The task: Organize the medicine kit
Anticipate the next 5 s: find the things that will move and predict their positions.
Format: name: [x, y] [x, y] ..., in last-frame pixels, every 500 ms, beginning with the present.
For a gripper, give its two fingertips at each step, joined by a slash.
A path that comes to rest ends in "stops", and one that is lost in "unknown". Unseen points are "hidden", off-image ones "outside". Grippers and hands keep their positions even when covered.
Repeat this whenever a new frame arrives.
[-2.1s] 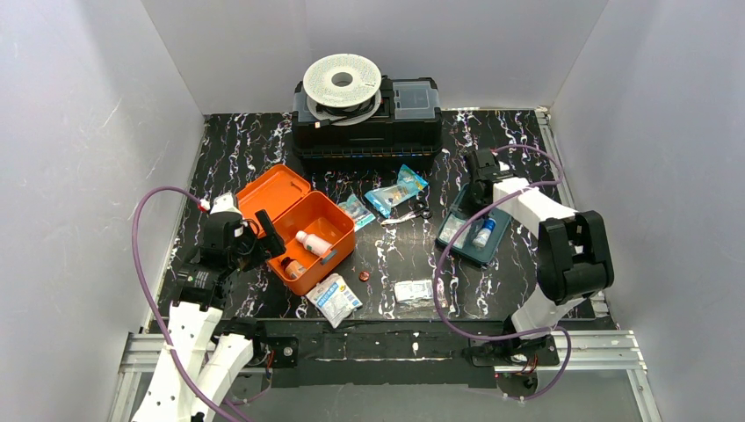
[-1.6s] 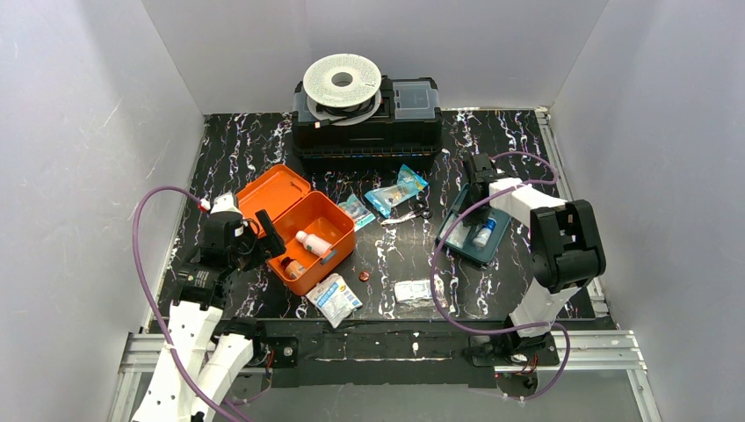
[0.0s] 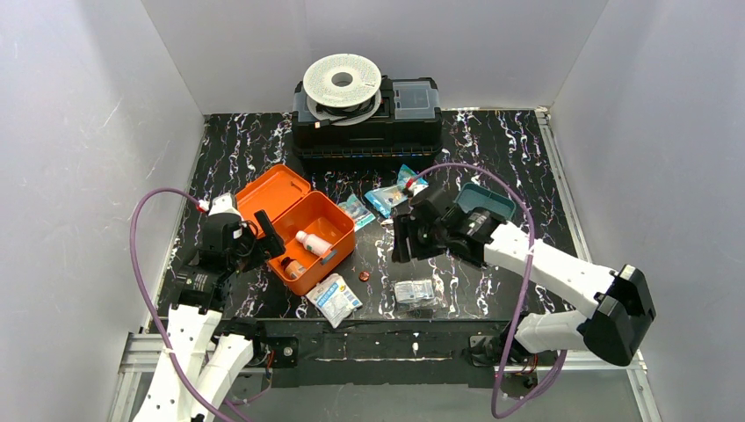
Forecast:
white and blue gauze packet: [334, 300] [334, 300] [334, 300] [334, 300] [331, 300] [335, 300] [348, 297] [357, 283] [331, 241] [320, 232] [315, 232]
robot's right gripper: [392, 257]/[413, 253] [355, 292]/[377, 285] [345, 298]/[368, 293] [339, 297]/[357, 294] [346, 300]/[347, 300] [352, 299]/[352, 299] [377, 303]/[377, 303] [366, 266]/[366, 266] [343, 231]/[343, 231] [329, 228]/[329, 228] [328, 225]/[328, 225]

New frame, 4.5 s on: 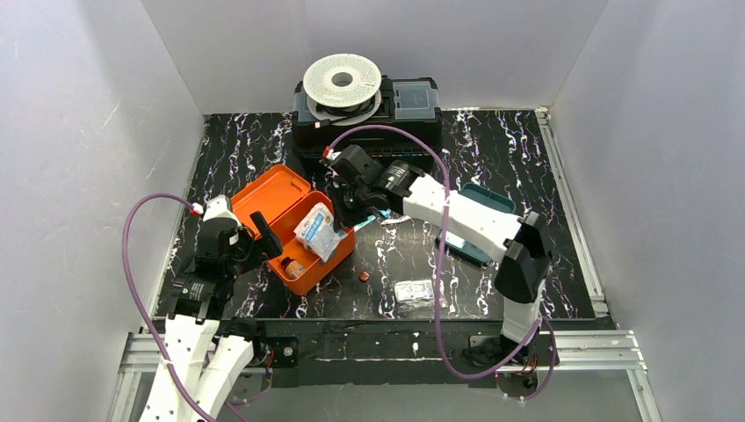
robot's right gripper: [335, 228]/[335, 228] [326, 227]/[326, 227] [323, 224]/[333, 222] [320, 204]/[340, 199] [351, 206]/[377, 201] [404, 265]/[431, 263] [424, 293]/[453, 296] [418, 296]/[446, 301] [423, 297]/[431, 298] [426, 297]/[426, 297] [423, 272]/[423, 272]

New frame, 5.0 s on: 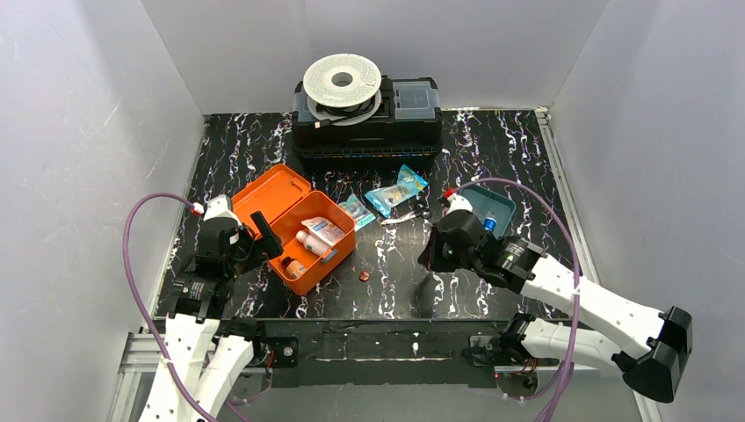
orange medicine box: [293, 228] [293, 228] [293, 228] [293, 228] [293, 229] [308, 242] [309, 244] [309, 244] [307, 243] [293, 237] [277, 232]
white and blue gauze packet: [324, 231] [324, 231] [324, 231] [324, 231] hidden [343, 247] [343, 247] [343, 247] [342, 246] [325, 239] [306, 233]
clear plastic bag with white pads: [423, 284] [410, 246] [364, 222] [308, 223] [305, 245] [332, 261] [333, 262] [333, 262] [332, 262] [319, 255] [301, 249]
small round red tin: [364, 276] [364, 276] [364, 276] [364, 276] [365, 276] [377, 289] stops
robot's right gripper: [419, 258]/[419, 258] [404, 224]/[404, 224] [358, 204]/[358, 204] [297, 213]/[297, 213] [316, 260]/[327, 255] [337, 243]/[358, 234] [360, 250]/[383, 240] [377, 274]/[400, 267] [356, 264]/[378, 253] [330, 255]/[349, 240] [326, 248]/[346, 232]

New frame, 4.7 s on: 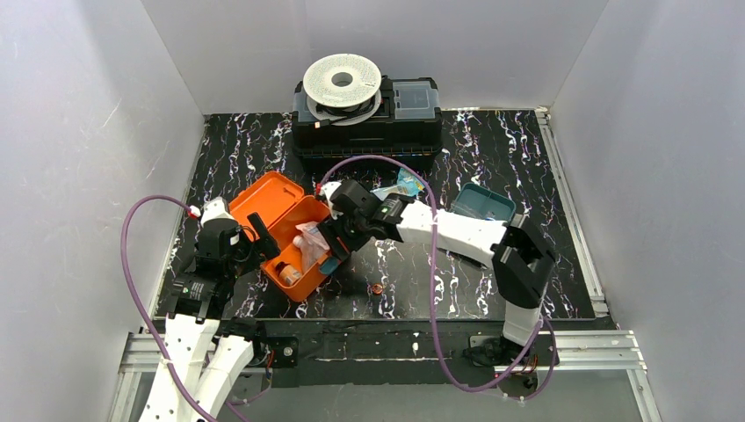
orange medicine box: [286, 234] [272, 231] stops
white and blue gauze packet: [315, 235] [301, 231] stops
clear plastic bag with white pads: [310, 252] [295, 247] stops
robot's right gripper: [331, 255]/[349, 240] [325, 247]/[345, 232] [362, 279]/[384, 266] [365, 289]/[387, 278] [367, 296]/[387, 286] [371, 294]/[384, 287] [375, 290]/[382, 287] [399, 248]/[406, 246] [451, 207]/[459, 208] [470, 188]/[477, 190] [470, 193]/[476, 195]

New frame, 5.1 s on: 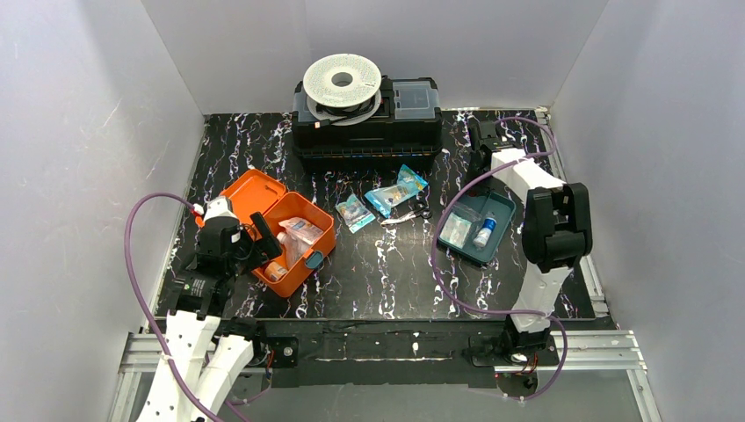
long blue pouch: [396, 190] [396, 190] [396, 190] [396, 190] [396, 190] [396, 190] [395, 190] [390, 189] [379, 186] [354, 191] [312, 207]
robot's left gripper: [244, 253]/[277, 241] [245, 253]/[278, 241] [245, 253]/[278, 241] [245, 253]/[278, 241] [244, 253]/[277, 240] [244, 253]/[277, 240] [244, 253]/[277, 240] [244, 253]/[277, 240] [245, 253]/[277, 240] [240, 253]/[273, 239] [221, 260]/[253, 239]
robot's right gripper: [470, 191]/[477, 193] [467, 193]/[478, 197] [468, 185]/[481, 190] [443, 178]/[464, 185] [411, 181]/[431, 192] [395, 176]/[413, 190] [386, 183]/[402, 196] [396, 192]/[397, 193] [399, 194]/[399, 194] [378, 188]/[378, 188] [303, 205]/[303, 205]

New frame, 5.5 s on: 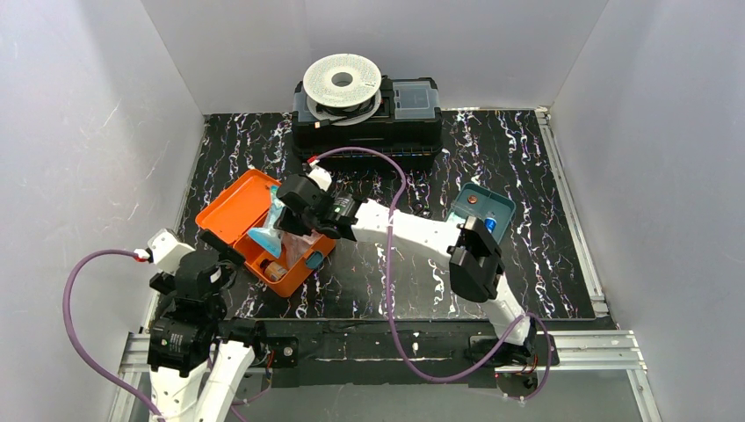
long blue pouch: [271, 223] [276, 233] [281, 243] stops
robot's left gripper: [195, 270]/[227, 245] [192, 274]/[223, 248] [192, 274]/[224, 248] [200, 269]/[232, 246] [213, 261]/[247, 243] [217, 259]/[251, 241] stops
robot's right gripper: [277, 224]/[277, 224] [281, 231]/[289, 235] [280, 223]/[297, 229] [326, 197]/[346, 200] [354, 202]/[376, 201] [353, 208]/[373, 205] [352, 209]/[370, 207] [355, 210]/[366, 209] [358, 211]/[374, 209] [349, 193]/[367, 192] [352, 201]/[369, 199]

